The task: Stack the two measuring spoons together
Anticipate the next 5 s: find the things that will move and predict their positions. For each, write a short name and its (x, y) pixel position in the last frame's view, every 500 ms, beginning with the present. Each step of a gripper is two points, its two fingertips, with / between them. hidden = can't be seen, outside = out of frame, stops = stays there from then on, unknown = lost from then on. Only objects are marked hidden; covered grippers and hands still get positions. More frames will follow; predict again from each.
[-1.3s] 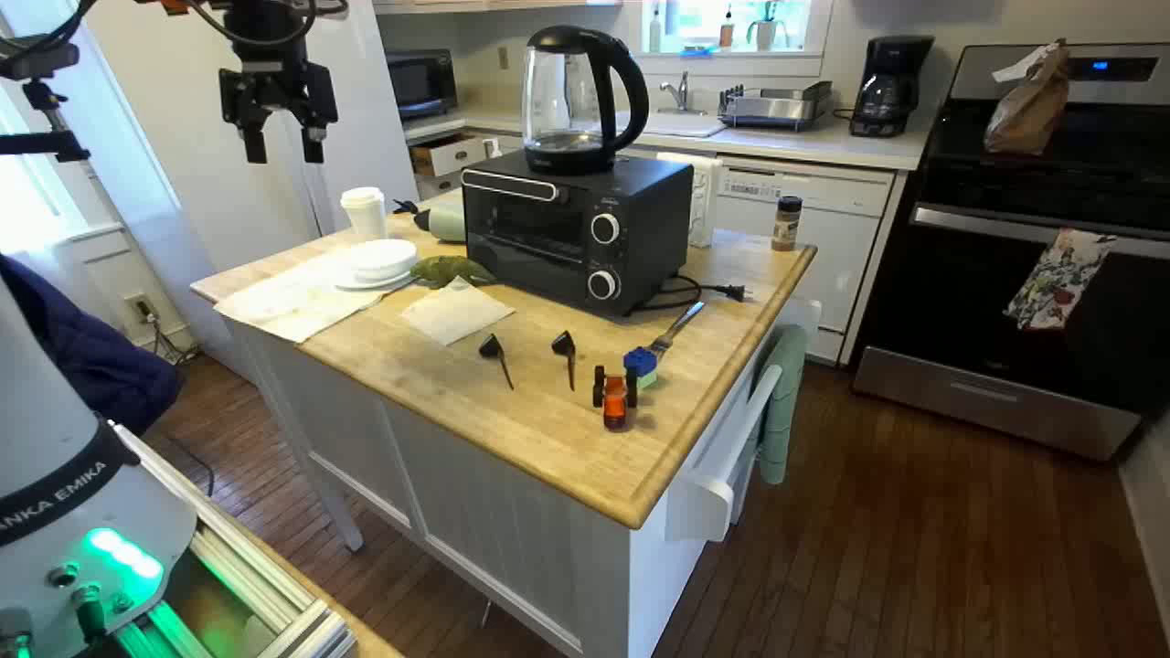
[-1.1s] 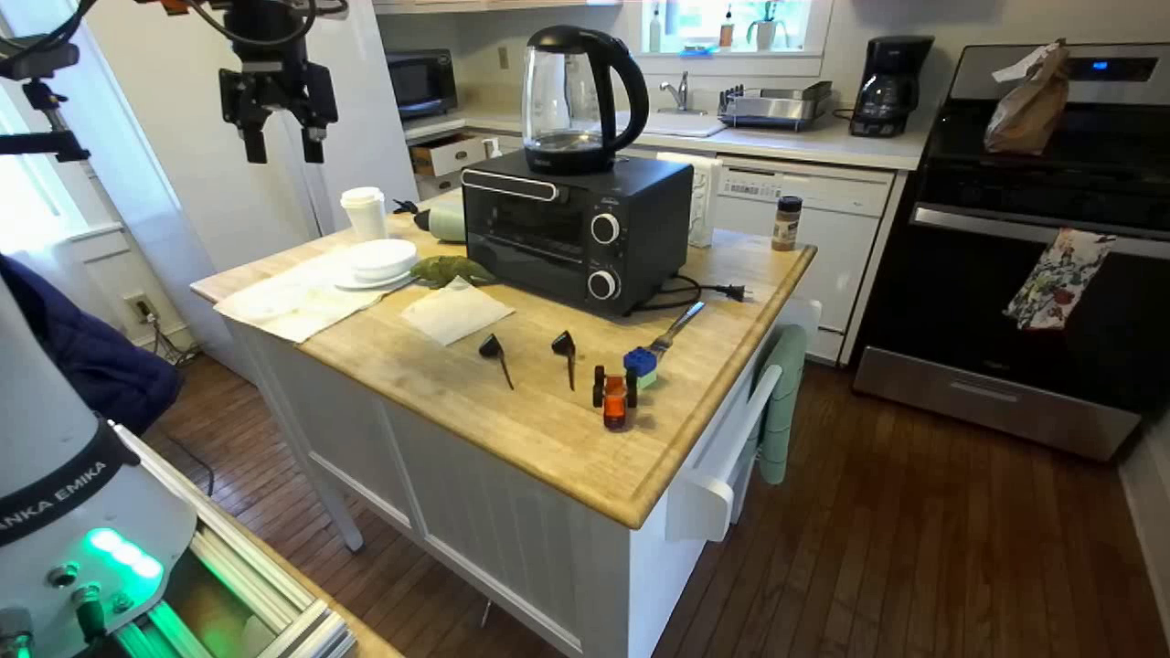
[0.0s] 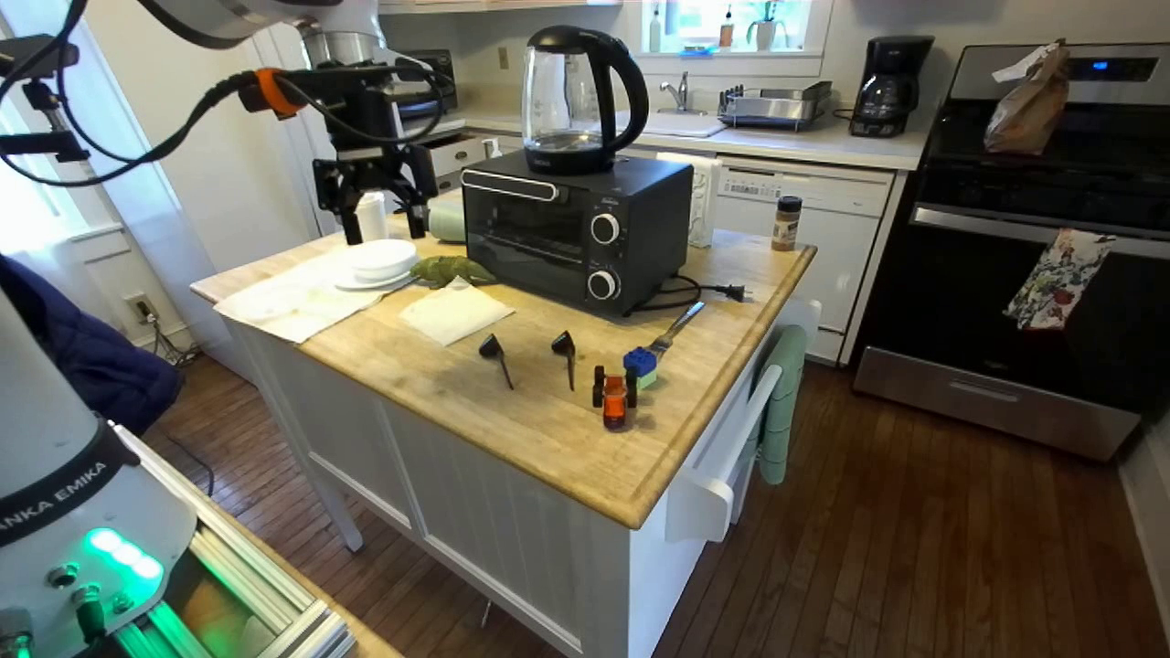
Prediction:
gripper: (418, 237)/(361, 243) (454, 276)/(396, 280) (455, 279)/(397, 282) (493, 316)/(434, 313) (530, 338)/(472, 333) (531, 337)/(473, 332) (561, 334)/(504, 331) (564, 332)/(510, 325) (571, 332)/(517, 326) (564, 337)/(526, 332) (555, 341)/(542, 340)

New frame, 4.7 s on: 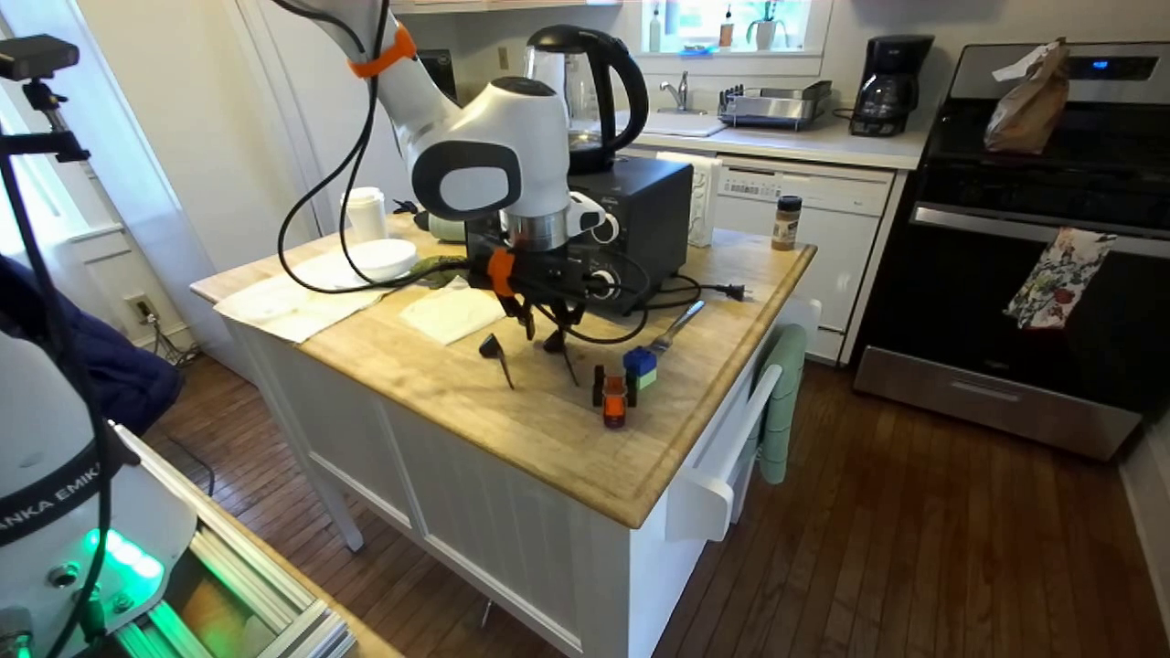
black measuring spoon: (561, 355) (567, 342) (565, 342) (539, 345) (519, 347) (512, 349) (503, 352) (495, 357) (488, 360) stops
gripper: (561, 339)/(531, 336) (552, 340)/(549, 339) (549, 339)/(547, 339) (518, 336)/(517, 335) (504, 332)/(504, 331) (499, 329)/(498, 328) (495, 333)/(494, 332) (494, 341)/(493, 340) (489, 346)/(485, 340) (485, 353)/(467, 327) (495, 350)/(467, 309)

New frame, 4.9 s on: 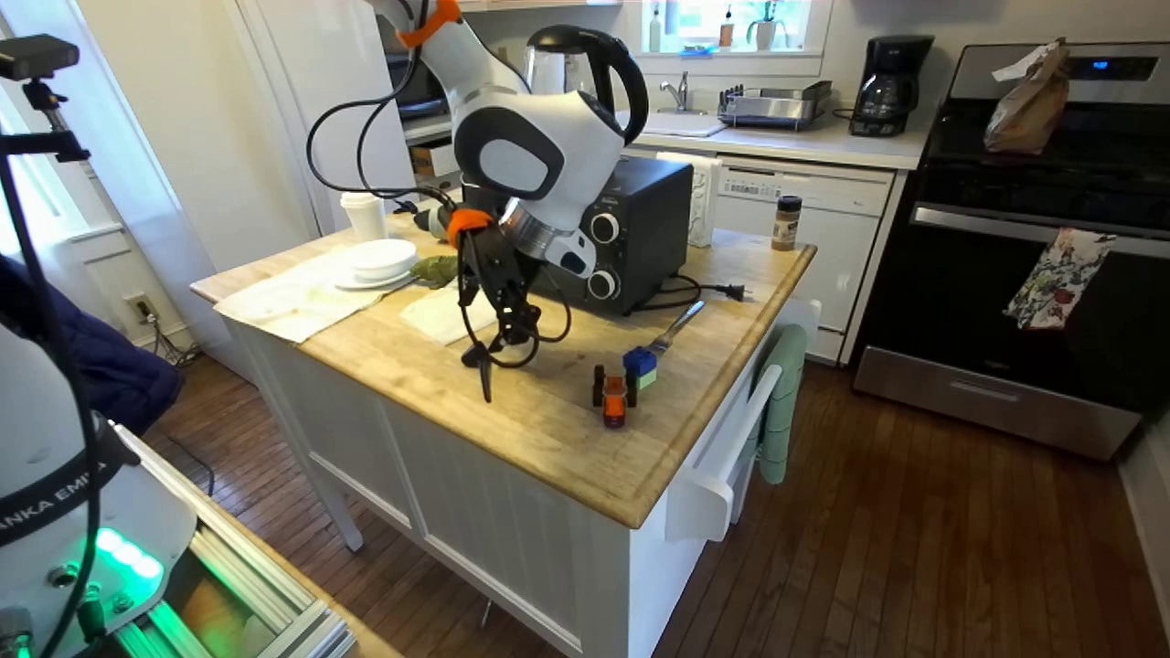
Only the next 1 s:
gripper: (492, 351)/(464, 309) (528, 343)/(494, 305) (539, 312)/(499, 277)

